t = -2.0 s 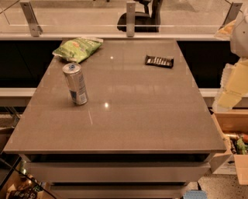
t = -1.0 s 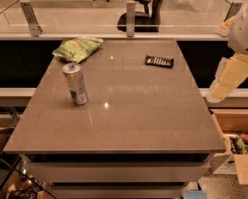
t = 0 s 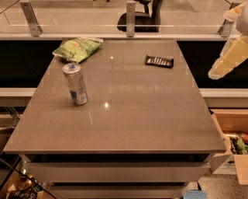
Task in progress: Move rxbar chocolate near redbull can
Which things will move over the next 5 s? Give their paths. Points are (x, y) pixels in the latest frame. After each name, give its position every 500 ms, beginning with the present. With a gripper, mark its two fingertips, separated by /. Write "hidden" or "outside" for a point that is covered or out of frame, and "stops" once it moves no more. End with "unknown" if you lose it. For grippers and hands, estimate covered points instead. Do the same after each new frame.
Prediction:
robot gripper: (213, 76)/(226, 16) (209, 74)/(223, 18) (206, 72)/(220, 20) (202, 69)/(217, 22) (197, 65)/(214, 22) (193, 65)/(209, 24) (189, 66)/(206, 29) (185, 66)/(201, 32) (181, 66)/(197, 33) (178, 66)/(194, 35) (177, 67)/(192, 38)

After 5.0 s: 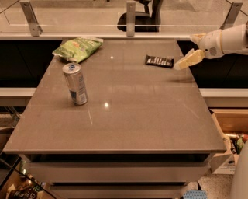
robot gripper: (177, 67)/(192, 38) (174, 69)/(187, 41) (172, 71)/(183, 43) (167, 71)/(176, 45) (166, 72)/(176, 46) (165, 75)/(174, 50) (164, 75)/(171, 53) (162, 73)/(166, 55) (160, 69)/(162, 59) stops

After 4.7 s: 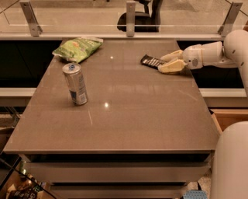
black rxbar chocolate bar: (155, 63) (155, 63) (155, 63) (151, 58) (150, 54) (150, 50) (151, 51) (150, 54) (147, 60) (143, 67) (138, 73)
robot gripper: (160, 69)/(162, 59) (160, 69)/(162, 59) (160, 69)/(162, 59) (158, 62)/(159, 53) (157, 57)/(158, 47) (157, 53)/(158, 43) (157, 55)/(158, 44) (156, 58)/(158, 47) (153, 65)/(155, 52) (149, 72)/(150, 59) (144, 79)/(146, 65)

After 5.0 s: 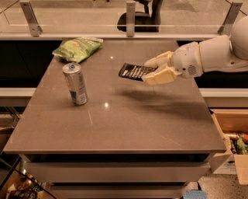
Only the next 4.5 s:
black rxbar chocolate bar: (138, 73) (133, 82) (127, 90) (122, 97) (119, 100) (115, 103) (114, 104) (114, 103) stops
robot gripper: (144, 79)/(146, 65) (138, 88)/(140, 73) (133, 97)/(135, 82) (128, 103)/(130, 88) (124, 106)/(126, 91) (120, 108)/(122, 94) (119, 109)/(120, 95) (118, 108)/(120, 94) (120, 116)/(124, 87) (121, 124)/(129, 81)

